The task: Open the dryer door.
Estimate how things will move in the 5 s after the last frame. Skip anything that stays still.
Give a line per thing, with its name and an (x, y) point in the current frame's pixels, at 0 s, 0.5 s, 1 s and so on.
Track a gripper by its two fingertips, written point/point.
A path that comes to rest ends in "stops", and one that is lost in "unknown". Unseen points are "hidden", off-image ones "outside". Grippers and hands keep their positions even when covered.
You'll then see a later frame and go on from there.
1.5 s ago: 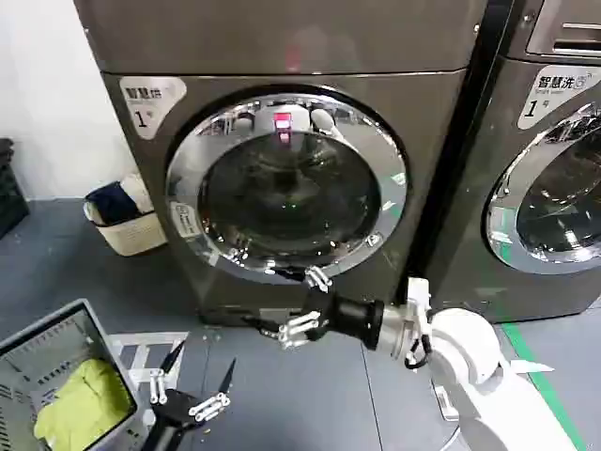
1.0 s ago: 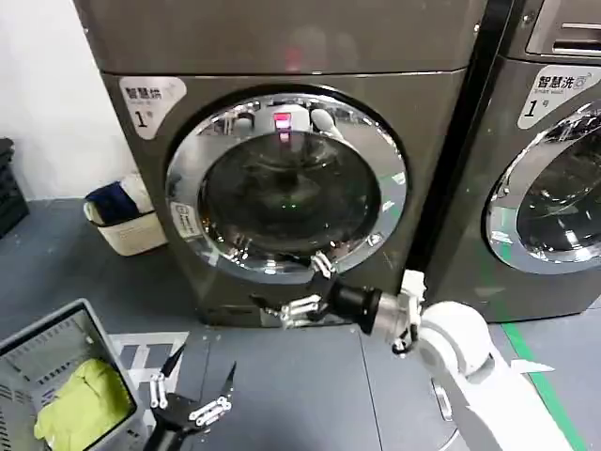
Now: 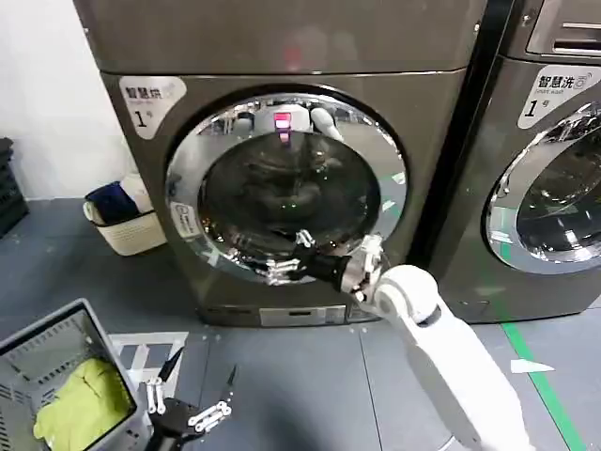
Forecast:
round glass dryer door: (286, 189) (286, 189) (286, 189) (286, 189) (286, 189) (286, 189) (286, 189) (284, 195) (283, 207) (282, 221) (290, 240)
left gripper: (183, 347)/(236, 365) (185, 347)/(238, 365) (186, 347)/(240, 366) (187, 348)/(241, 367) (187, 349)/(242, 367) (188, 350)/(242, 367) (188, 350)/(242, 366) (180, 350)/(234, 366) (154, 347)/(208, 363) (122, 340)/(178, 346) (100, 318)/(156, 322)
right gripper: (239, 260)/(269, 230) (230, 255)/(259, 227) (221, 249)/(248, 223) (208, 248)/(235, 223) (194, 249)/(221, 225) (179, 251)/(207, 226) (169, 256)/(200, 227) (165, 272)/(197, 240) (167, 300)/(199, 259) (184, 335)/(208, 285) (210, 386)/(229, 322)

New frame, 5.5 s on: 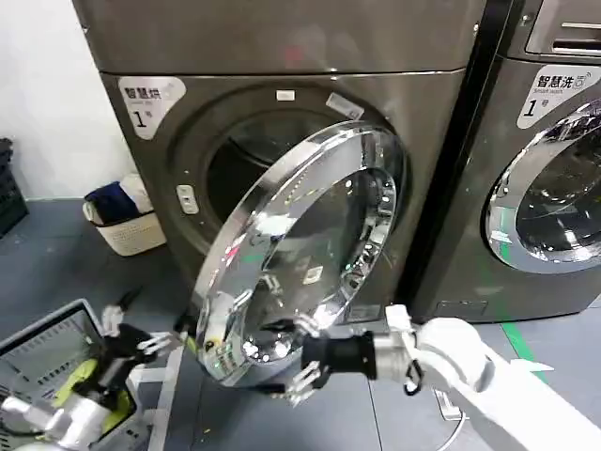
round glass dryer door: (299, 255) (314, 271) (340, 288) (358, 295) (441, 302) (485, 292) (519, 281) (520, 261) (520, 242) stops
left gripper: (142, 287)/(191, 314) (216, 284)/(252, 331) (259, 280)/(292, 325) (302, 276)/(338, 322) (357, 268)/(396, 313) (389, 258)/(422, 304) (415, 249)/(444, 295) (419, 247)/(452, 288) (423, 244)/(460, 281) (411, 256)/(445, 300) (346, 269)/(383, 316)
right gripper: (245, 388)/(260, 327) (328, 335)/(352, 292) (459, 314)/(508, 295) outside outside outside outside outside outside outside outside

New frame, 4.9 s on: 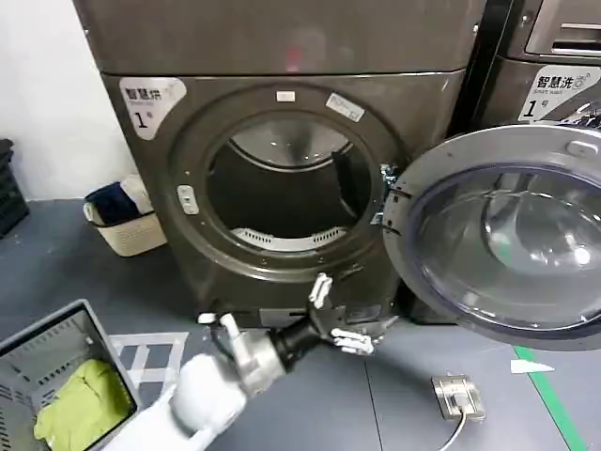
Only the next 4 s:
left gripper: (362, 267)/(398, 317) (279, 276)/(322, 312) (166, 298)/(215, 301) (83, 325)/(127, 319) (62, 362)/(109, 358) (54, 385)/(97, 375) (52, 393)/(92, 378) stops

